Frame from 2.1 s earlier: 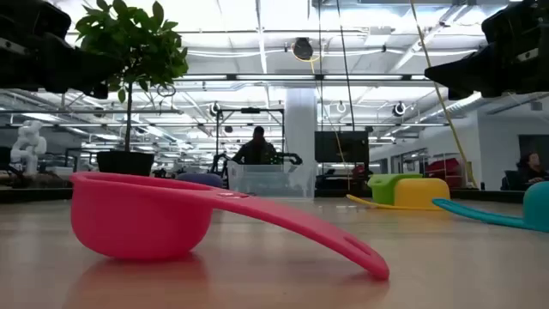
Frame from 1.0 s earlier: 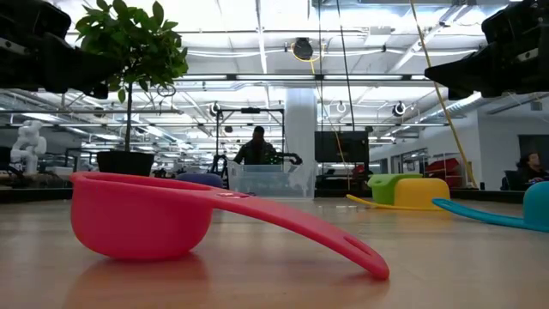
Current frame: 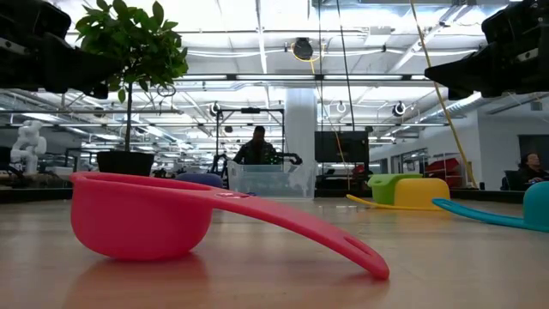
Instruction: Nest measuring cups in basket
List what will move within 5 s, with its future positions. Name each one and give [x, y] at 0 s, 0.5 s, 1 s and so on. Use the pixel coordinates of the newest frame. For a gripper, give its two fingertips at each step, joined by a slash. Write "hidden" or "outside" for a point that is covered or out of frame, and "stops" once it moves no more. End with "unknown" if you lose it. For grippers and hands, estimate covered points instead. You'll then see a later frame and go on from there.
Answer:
robot's right gripper: [429, 84]/[429, 84] [429, 84]/[429, 84] [429, 84]/[429, 84] [429, 84]/[429, 84] [429, 84]/[429, 84] [429, 84]/[429, 84] [429, 84]/[429, 84] [429, 84]/[429, 84] [441, 50]/[441, 50] outside outside

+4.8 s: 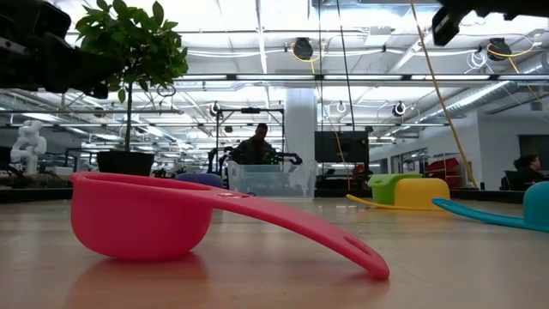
robot's left gripper: [121, 67]/[118, 65] [126, 62]/[124, 61] [127, 53]/[125, 52] [124, 24]/[121, 21] [131, 10]/[129, 6] [182, 18]/[181, 15] [168, 78]/[169, 75] [103, 111]/[105, 109] [79, 127]/[81, 125] [71, 137]/[80, 131] [75, 139]/[90, 132]
robot's right gripper: outside [387, 9]/[387, 9] [373, 34]/[373, 34] [370, 32]/[370, 32] [369, 33]/[369, 33] [371, 40]/[371, 40] [376, 54]/[376, 54] [372, 43]/[372, 43] [367, 30]/[367, 30] stops

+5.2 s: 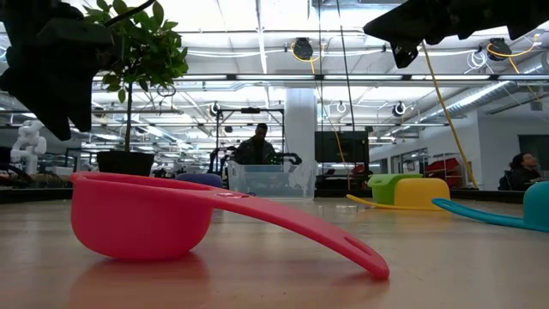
robot's left gripper: [70, 140]/[89, 133] [63, 142]/[91, 132] [45, 143]/[77, 132] outside/[24, 124] outside outside outside outside outside outside outside
robot's right gripper: [365, 27]/[365, 27] [365, 27]/[365, 27] [365, 27]/[365, 27] [367, 32]/[367, 32] [360, 20]/[360, 20] [355, 17]/[355, 17] [355, 16]/[355, 16] [356, 21]/[356, 21] [356, 21]/[356, 21] [356, 8]/[356, 8] outside

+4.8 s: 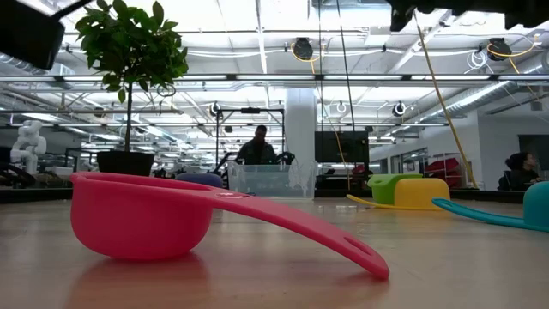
orange measuring cup: hidden hidden [36, 70] [49, 63] [58, 58] [64, 58] [69, 58] [74, 65] [107, 89] [198, 104] [238, 88]
robot's left gripper: outside [50, 110]/[42, 97] [122, 67]/[109, 45] [163, 20]/outside [169, 23]/outside [179, 23]/outside [181, 23]/outside [198, 33]/outside [203, 6]/outside outside outside
robot's right gripper: outside outside outside outside [188, 3]/outside outside outside outside [193, 29]/[193, 29] [247, 45]/[247, 45] [281, 31]/[281, 31]

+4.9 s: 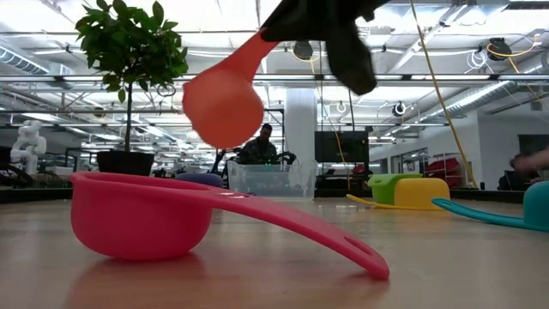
orange measuring cup: [226, 100] [286, 39] [308, 31] [273, 105] [252, 146] [249, 161] [245, 170] [240, 173] [241, 177] [241, 181] [247, 185]
robot's left gripper: outside outside outside outside outside outside outside outside stops
robot's right gripper: [270, 38]/[270, 38] [344, 3]/[344, 3] outside [336, 54]/[336, 54] [304, 92]/[304, 92] [308, 125]/[308, 125] [310, 148]/[307, 140] [310, 154]/[306, 143] [315, 170]/[311, 160] [315, 172]/[311, 163] [326, 164]/[319, 150]

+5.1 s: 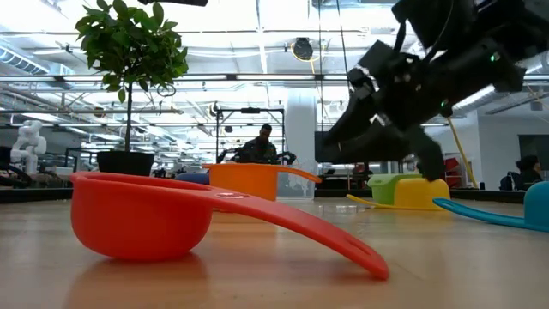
dark blue measuring cup: [198, 190] [198, 190] [198, 190] [198, 190] [198, 190] [198, 190] [198, 190] [198, 190] [189, 191] [180, 191] [178, 191]
robot's left gripper: [209, 3]/outside [229, 69]/[238, 54] [204, 130]/[215, 131] [204, 142]/[214, 145] [197, 148]/[205, 153] [191, 152]/[196, 158] [203, 155]/[209, 161] [195, 168]/[200, 176] [178, 164]/[185, 178] [165, 165]/[172, 181] [181, 153]/[190, 165]
robot's right gripper: [333, 159]/[325, 144] [351, 112]/[345, 103] [356, 93]/[350, 87] [357, 95]/[351, 89] [358, 96]/[352, 89] [358, 96]/[352, 90] [358, 96]/[352, 90] [358, 96]/[352, 90] [359, 97]/[352, 91] [381, 127]/[372, 119] [400, 162]/[383, 146]

